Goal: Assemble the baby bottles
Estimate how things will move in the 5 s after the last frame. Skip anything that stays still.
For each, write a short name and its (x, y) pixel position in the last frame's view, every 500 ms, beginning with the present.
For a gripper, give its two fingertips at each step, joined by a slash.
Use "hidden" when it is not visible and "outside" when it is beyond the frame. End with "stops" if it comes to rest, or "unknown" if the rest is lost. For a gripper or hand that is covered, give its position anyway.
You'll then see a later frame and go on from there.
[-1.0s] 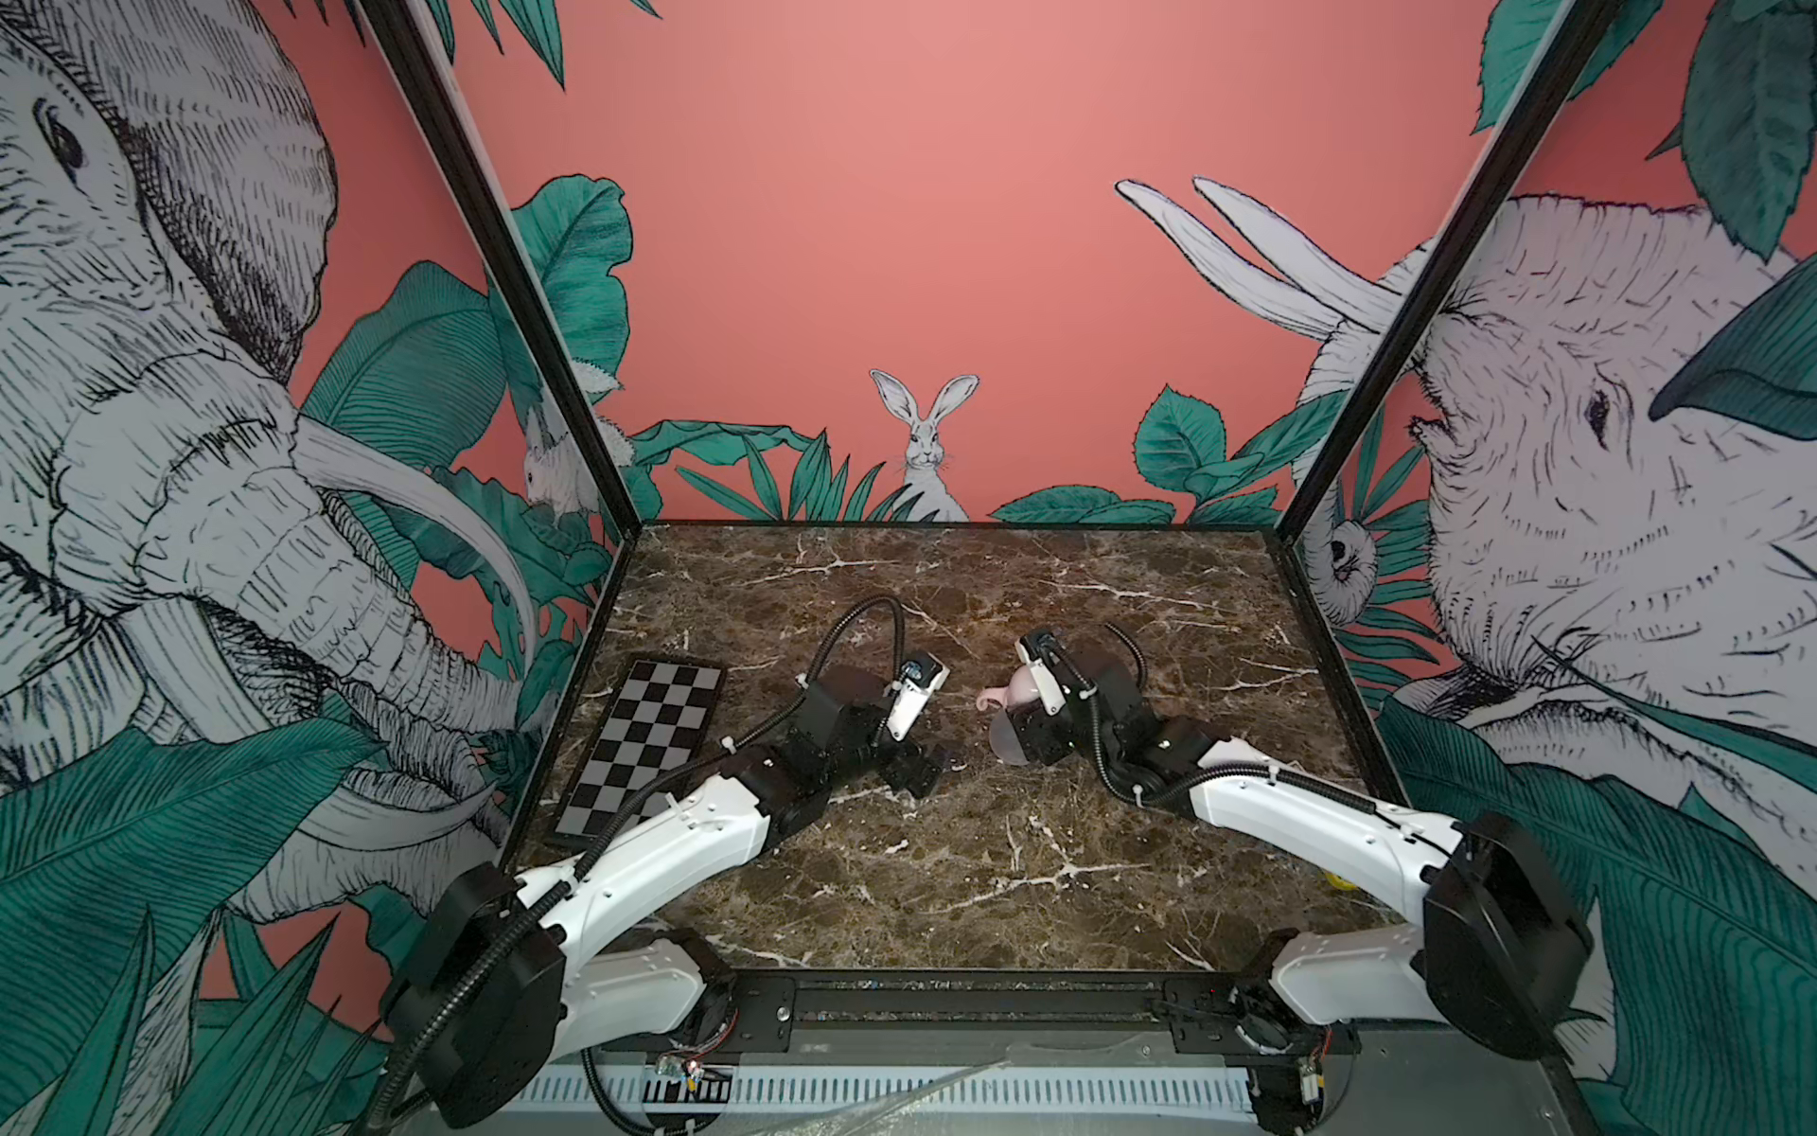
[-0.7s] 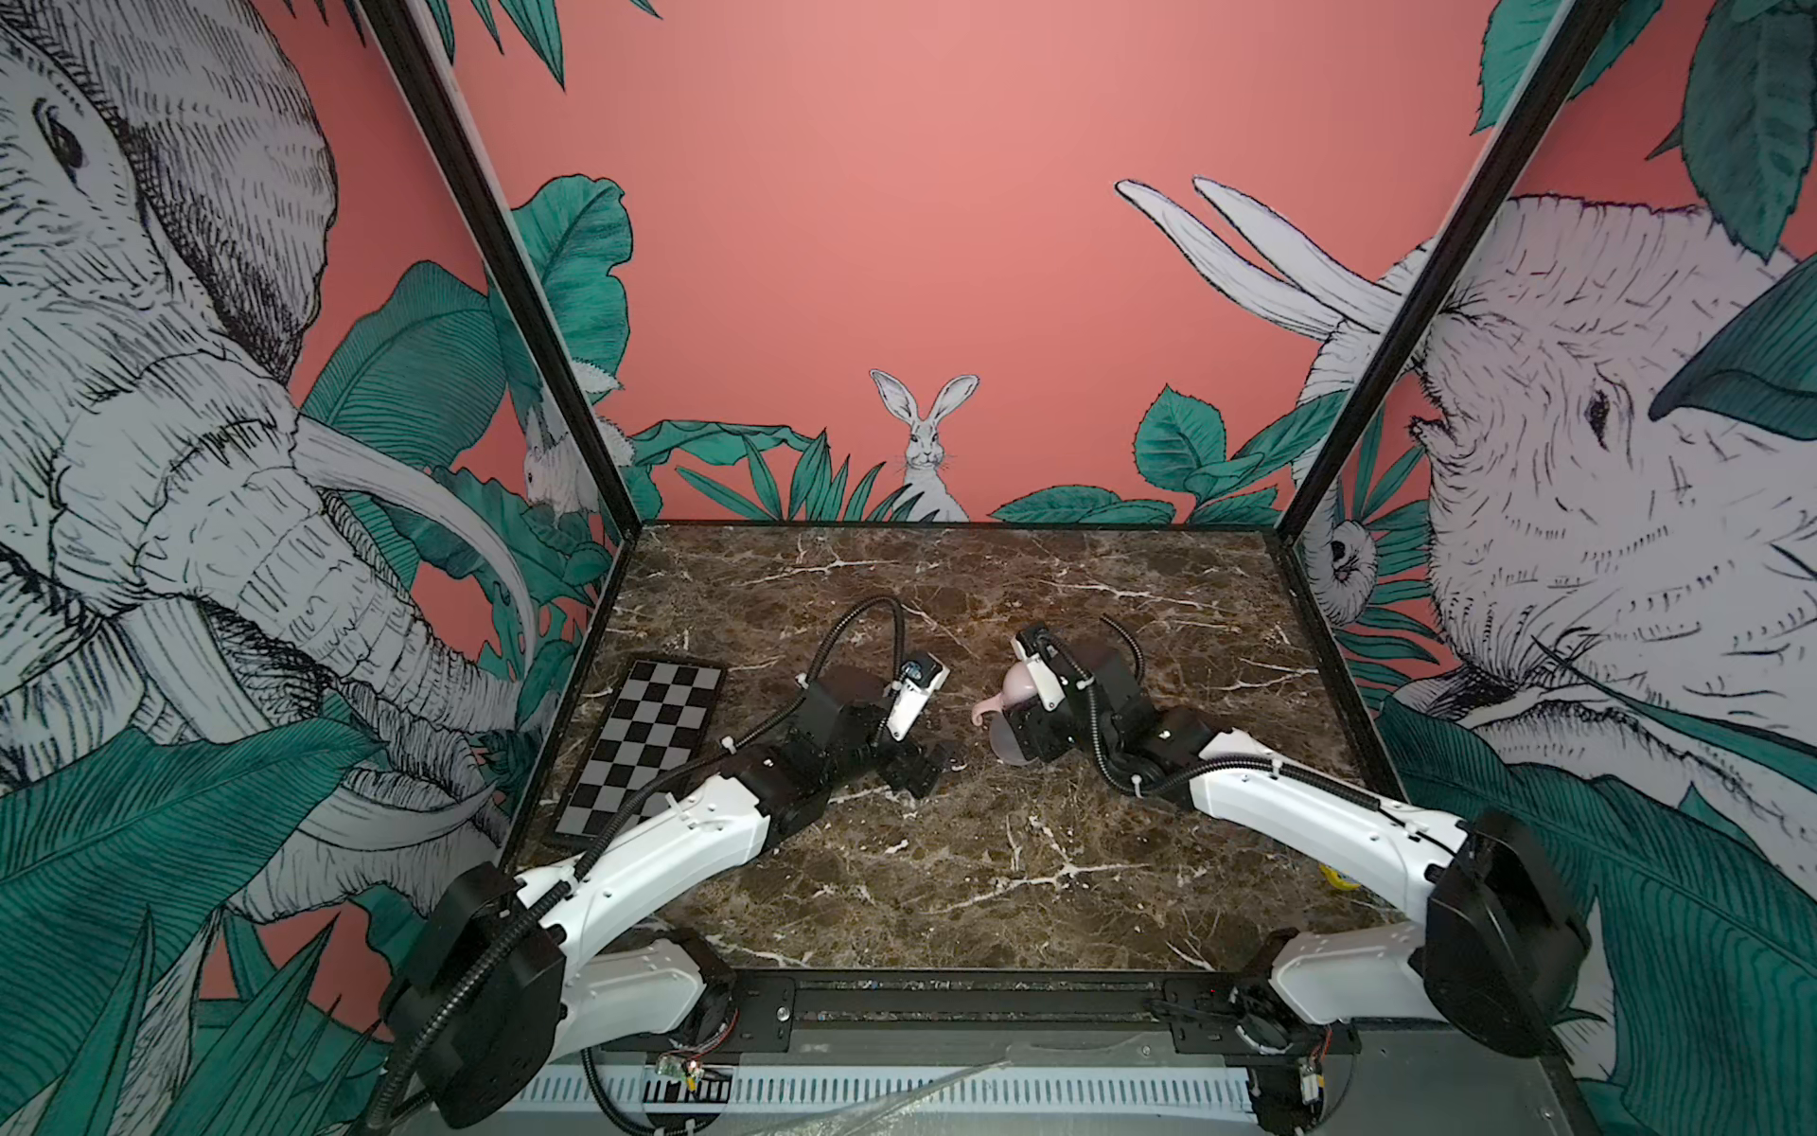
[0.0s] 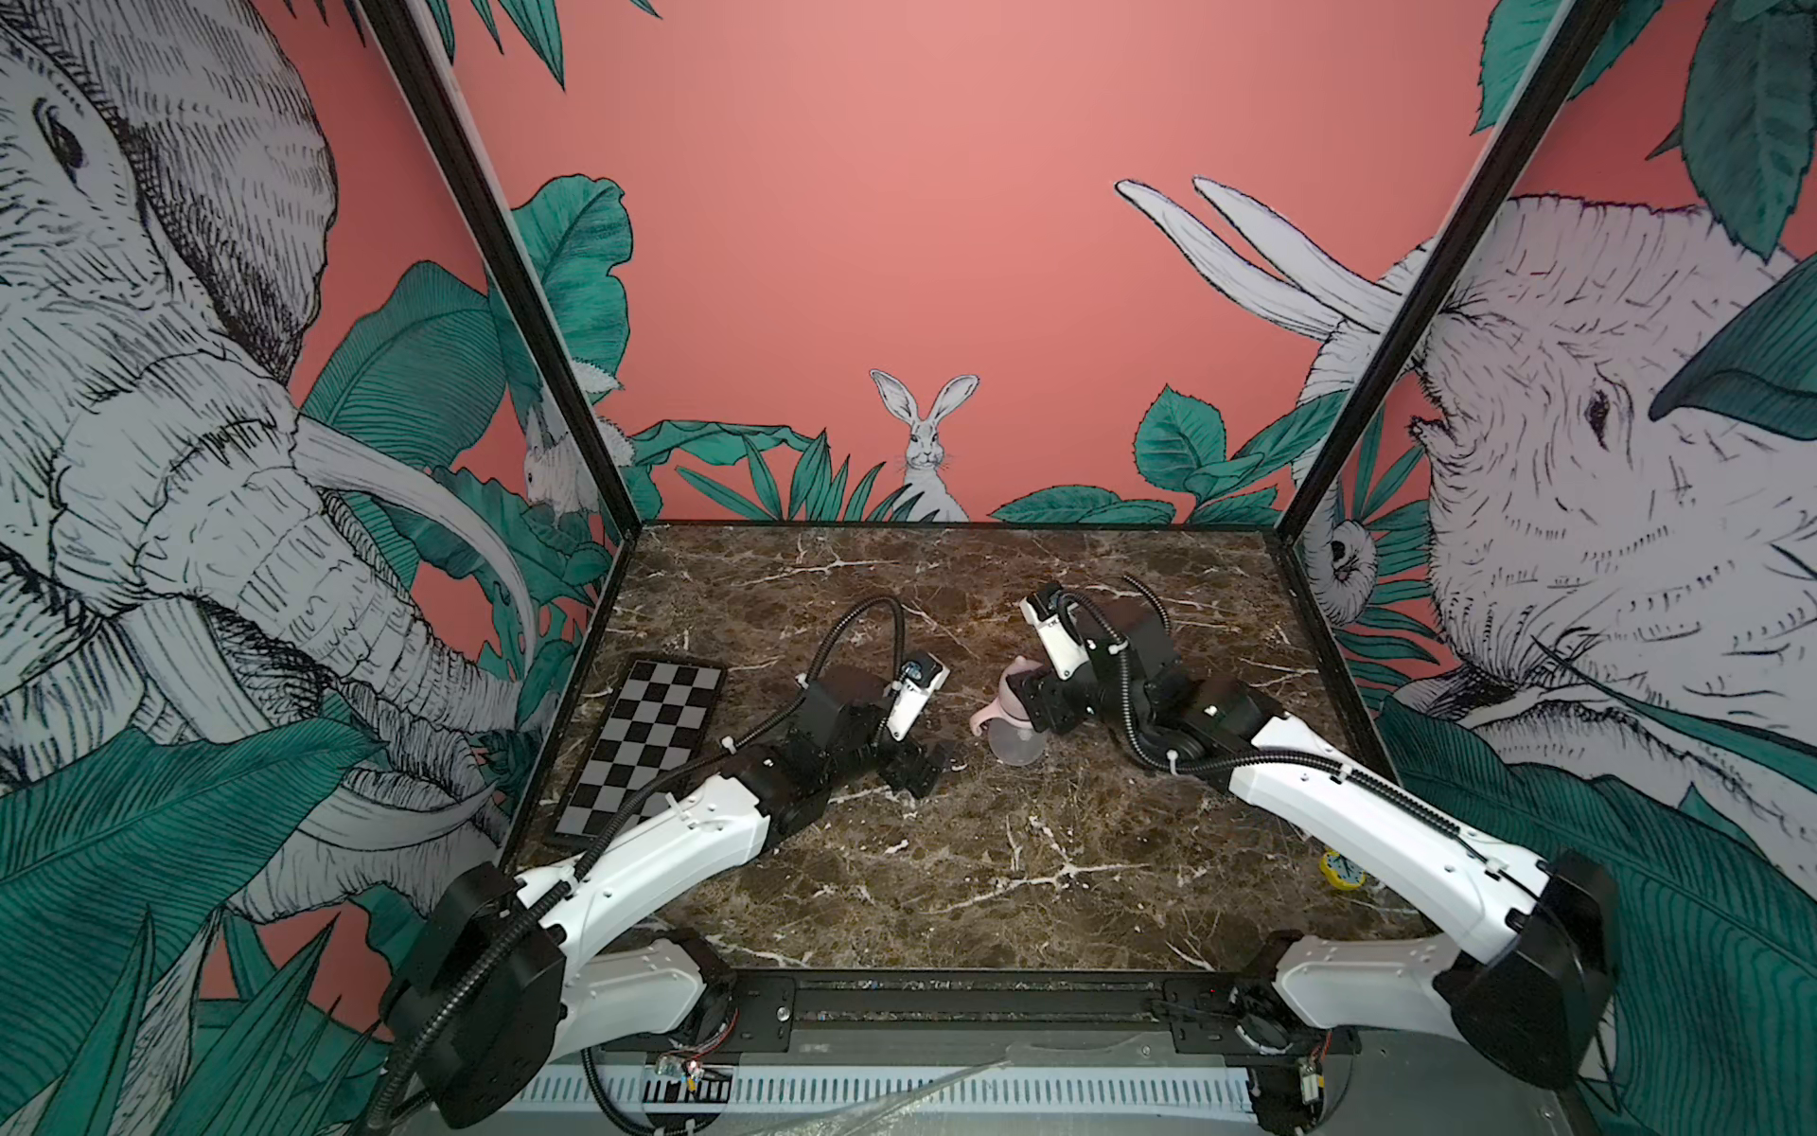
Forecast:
left gripper: (923, 795)/(940, 767) (923, 795)/(940, 767) (923, 795)/(940, 767) (923, 795)/(940, 767) (923, 795)/(940, 767) (922, 796)/(940, 767) (920, 797)/(940, 768) (925, 787)/(942, 759) (864, 739)/(876, 705) (805, 749)/(812, 715) (781, 740)/(786, 710)
right gripper: (1025, 721)/(1014, 684) (1032, 713)/(1014, 676) (1038, 711)/(1018, 674) (1044, 708)/(1024, 671) (1050, 711)/(1031, 673) (1048, 716)/(1031, 676) (1048, 719)/(1031, 679) (1048, 719)/(1031, 681) (1111, 719)/(1110, 679) (1158, 743)/(1160, 710) (1166, 738)/(1169, 708)

